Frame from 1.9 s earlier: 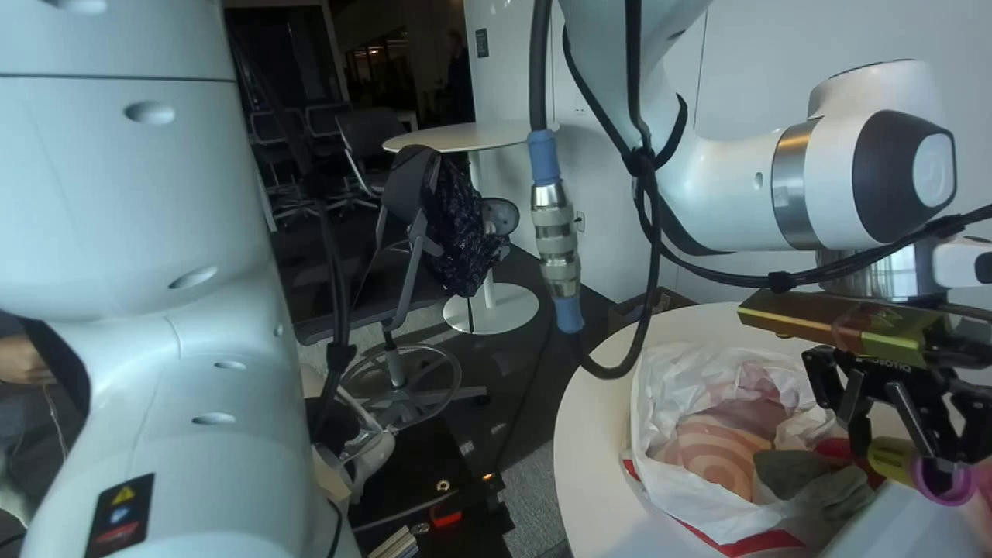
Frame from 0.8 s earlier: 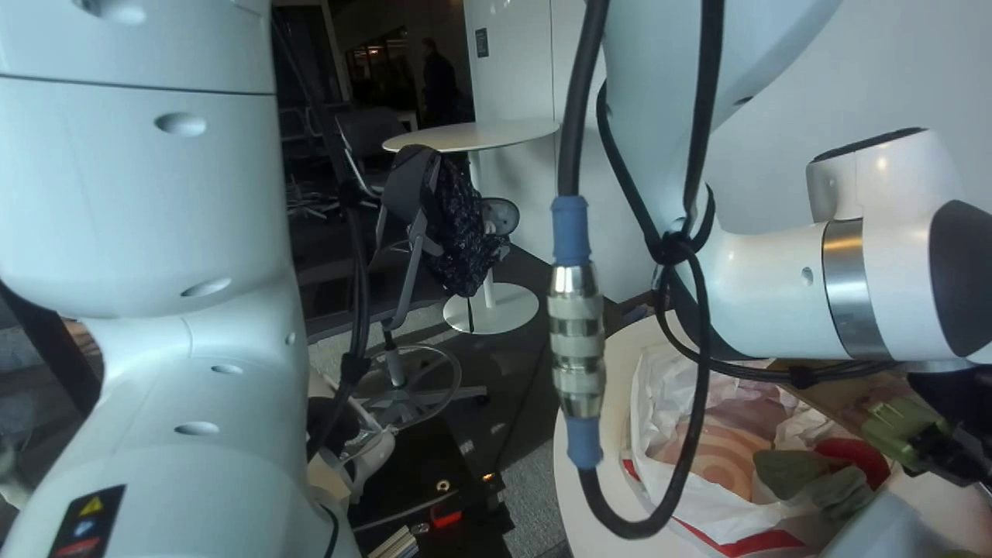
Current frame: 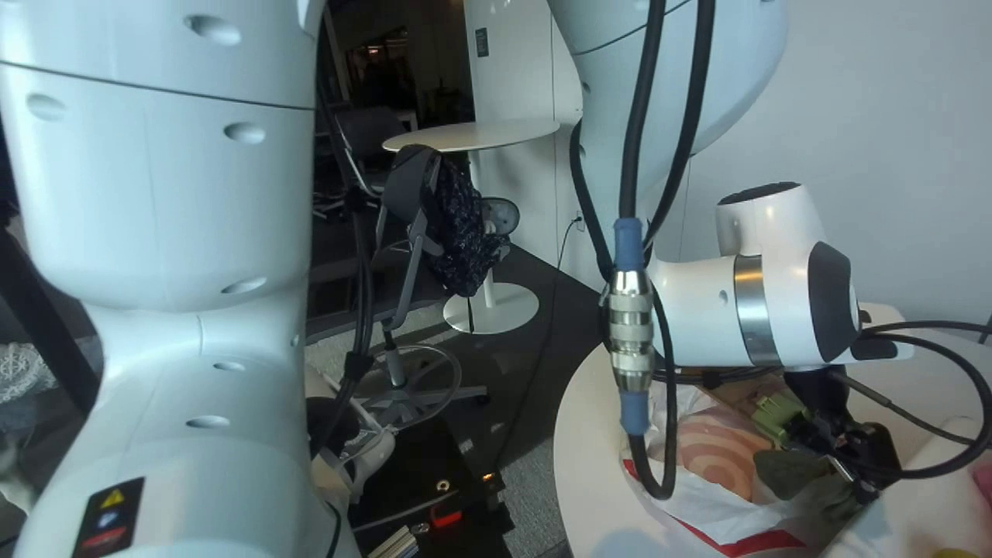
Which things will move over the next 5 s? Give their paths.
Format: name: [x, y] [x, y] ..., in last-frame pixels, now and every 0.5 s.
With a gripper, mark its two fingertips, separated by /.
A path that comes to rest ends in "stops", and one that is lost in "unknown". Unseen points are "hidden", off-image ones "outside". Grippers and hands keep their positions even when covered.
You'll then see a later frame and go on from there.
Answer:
red plush radish with green leaves: [825, 476] [825, 476] [825, 476] [825, 475] [825, 474] [825, 473] [869, 472] [917, 471] [936, 483] [928, 493] [928, 493]
gripper: [862, 494]/[790, 447] [881, 490]/[803, 448] [871, 490]/[824, 464] [849, 484]/[845, 482] [841, 497]/[837, 494] [825, 449]/[821, 447] [898, 375]/[894, 373] outside outside outside/[989, 385] [829, 419]/[761, 382]

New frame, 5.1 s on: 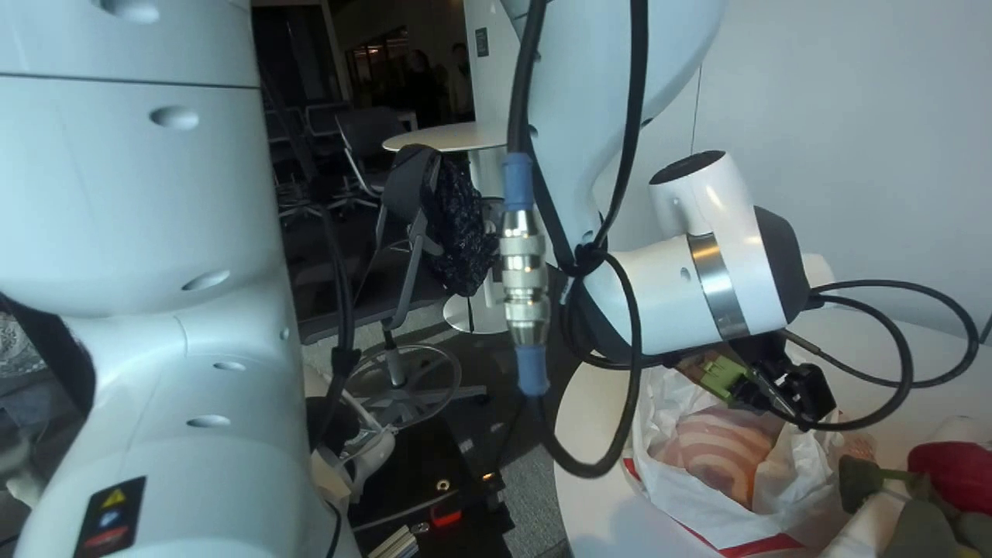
gripper: [804, 421]/[741, 385] [751, 444]/[698, 410] [753, 449]/[708, 409] [770, 468]/[732, 422] [751, 464]/[716, 418] [726, 447]/[691, 406] [748, 455]/[708, 415] [809, 486]/[758, 441] [819, 508]/[767, 461] [805, 518]/[759, 475] [783, 506]/[744, 468]

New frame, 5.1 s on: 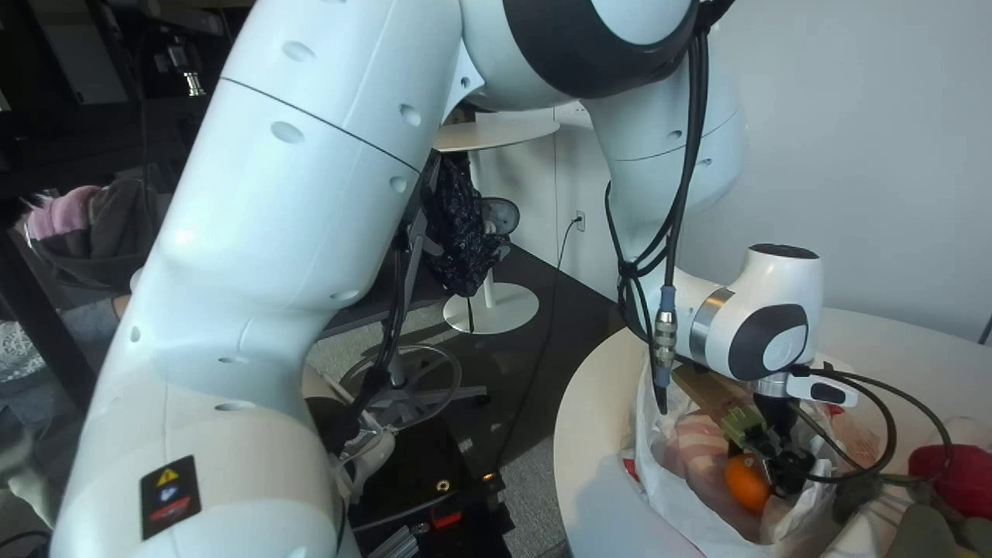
orange: [750, 482] [801, 410] [896, 384] hidden hidden hidden hidden hidden hidden hidden hidden
gripper: [774, 499]/[735, 460] [823, 423]/[772, 390] outside/[947, 368] outside outside outside outside/[973, 366] [867, 413]/[802, 375] [753, 443]/[704, 407] [768, 450]/[724, 411] [787, 464]/[758, 418]

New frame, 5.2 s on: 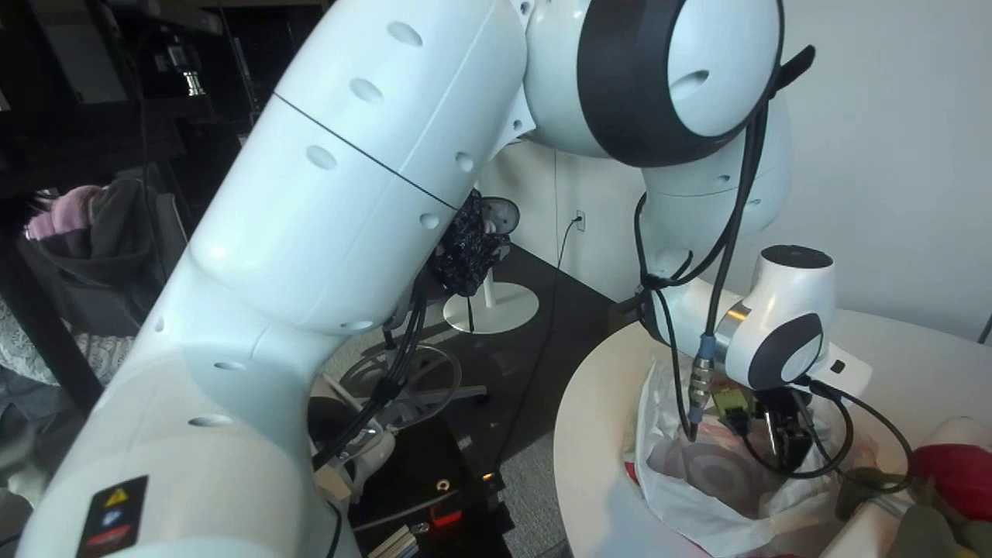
green pear: [786, 460] [783, 461] [780, 462] [780, 462] [787, 463] [772, 452] [746, 425] [788, 395] hidden hidden hidden
gripper: [783, 466]/[759, 418] [786, 465]/[765, 419] [768, 464]/[750, 420] [796, 467]/[774, 422] [804, 471]/[788, 436] [757, 454]/[739, 424] [733, 433]/[704, 410] [770, 404]/[729, 385] [938, 399]/[868, 377] outside/[973, 458] outside

